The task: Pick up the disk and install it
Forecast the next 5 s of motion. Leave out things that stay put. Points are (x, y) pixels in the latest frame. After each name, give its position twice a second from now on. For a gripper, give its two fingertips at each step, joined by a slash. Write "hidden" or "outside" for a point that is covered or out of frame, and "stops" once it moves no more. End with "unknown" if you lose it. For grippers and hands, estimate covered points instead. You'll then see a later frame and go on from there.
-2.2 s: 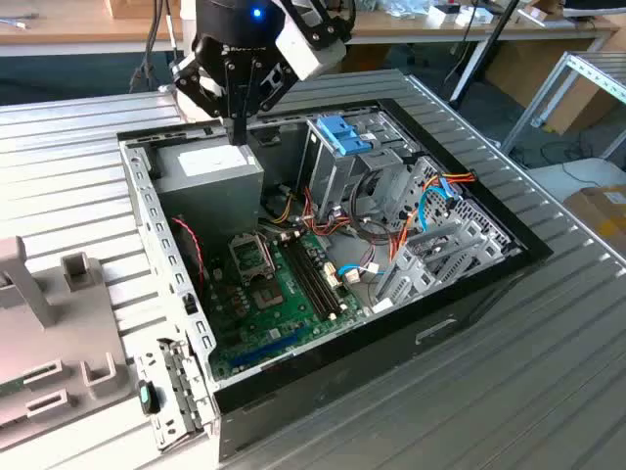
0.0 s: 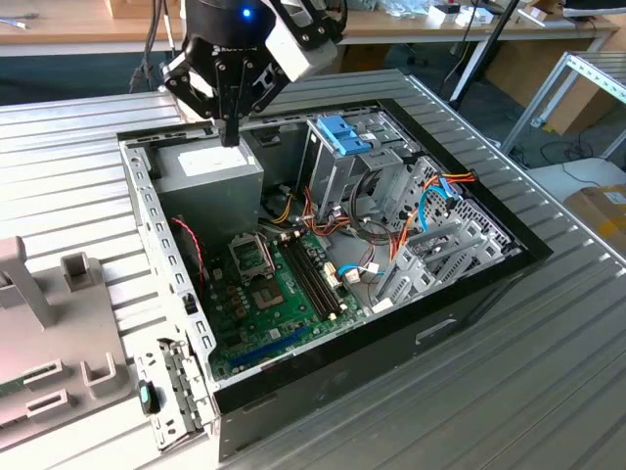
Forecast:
gripper: (228, 143)/(228, 143) (224, 144)/(223, 144) (223, 144)/(223, 144) (221, 145)/(220, 145) (215, 146)/(214, 146) (211, 146)/(210, 146) (207, 147)/(207, 147) (205, 147)/(204, 148) (200, 148)/(200, 148) (196, 149)/(196, 149) (193, 150)/(192, 150)

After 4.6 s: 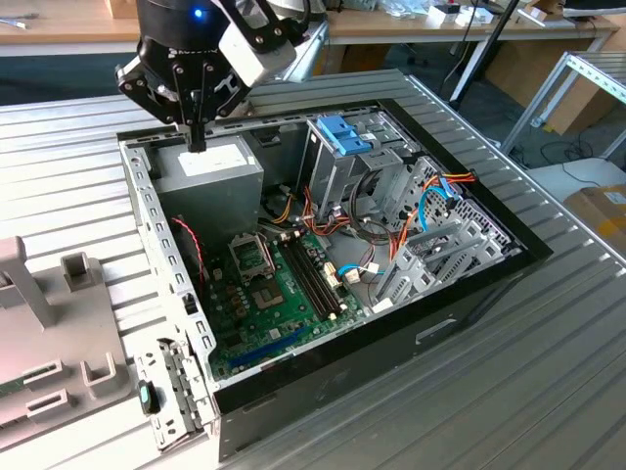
gripper: (196, 149)/(195, 149) (192, 150)/(191, 150) (187, 151)/(186, 151) (183, 151)/(182, 151) (179, 152)/(179, 152) (175, 153)/(174, 153) (169, 154)/(168, 154) (165, 154)/(165, 155) (162, 155)/(162, 155) (160, 155)/(159, 156) (154, 156)/(154, 157)

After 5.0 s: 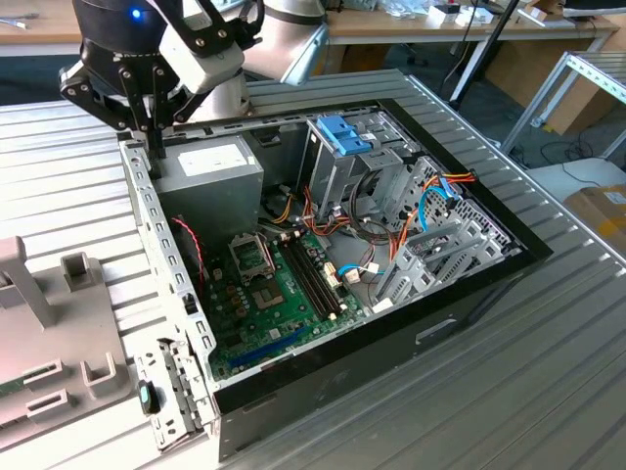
gripper: (154, 156)/(154, 157) (147, 158)/(147, 158) (140, 159)/(139, 159) (129, 161)/(128, 161) (120, 163)/(119, 163) (112, 164)/(112, 164) (112, 164)/(111, 164) (109, 165)/(108, 165) (103, 166)/(102, 166) (97, 167)/(96, 167) (90, 168)/(89, 168)

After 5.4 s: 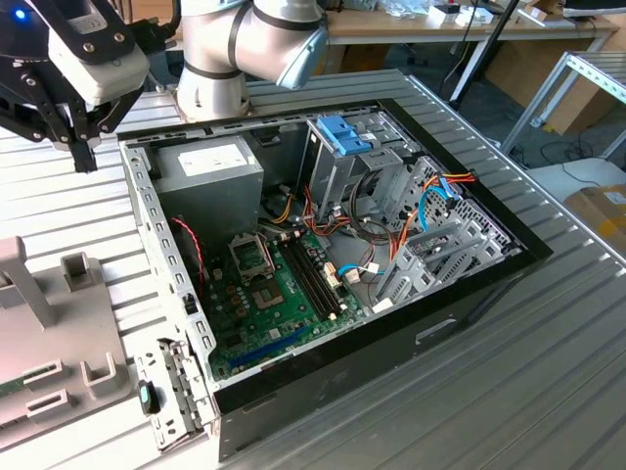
gripper: (87, 169)/(86, 169) (86, 169)/(85, 169) (86, 169)/(85, 169) (84, 169)/(83, 169) (72, 171)/(72, 171) (58, 174)/(57, 174) (42, 177)/(42, 177) (30, 179)/(30, 179) (21, 180)/(20, 181) stops

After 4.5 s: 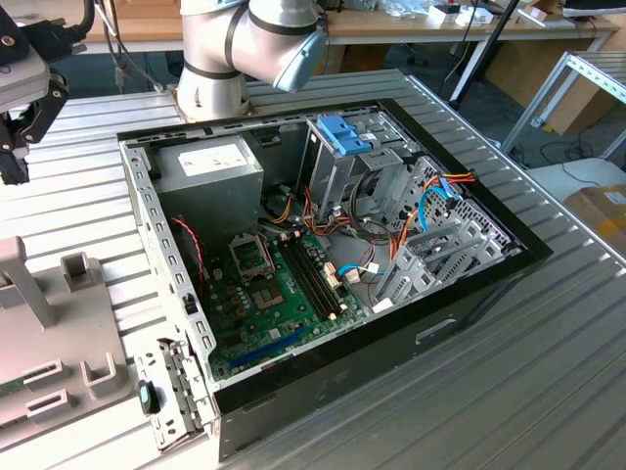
gripper: (20, 181)/(19, 181) (20, 181)/(19, 181) (18, 181)/(17, 181) (13, 182)/(12, 182) (4, 184)/(3, 184) outside outside outside outside outside outside

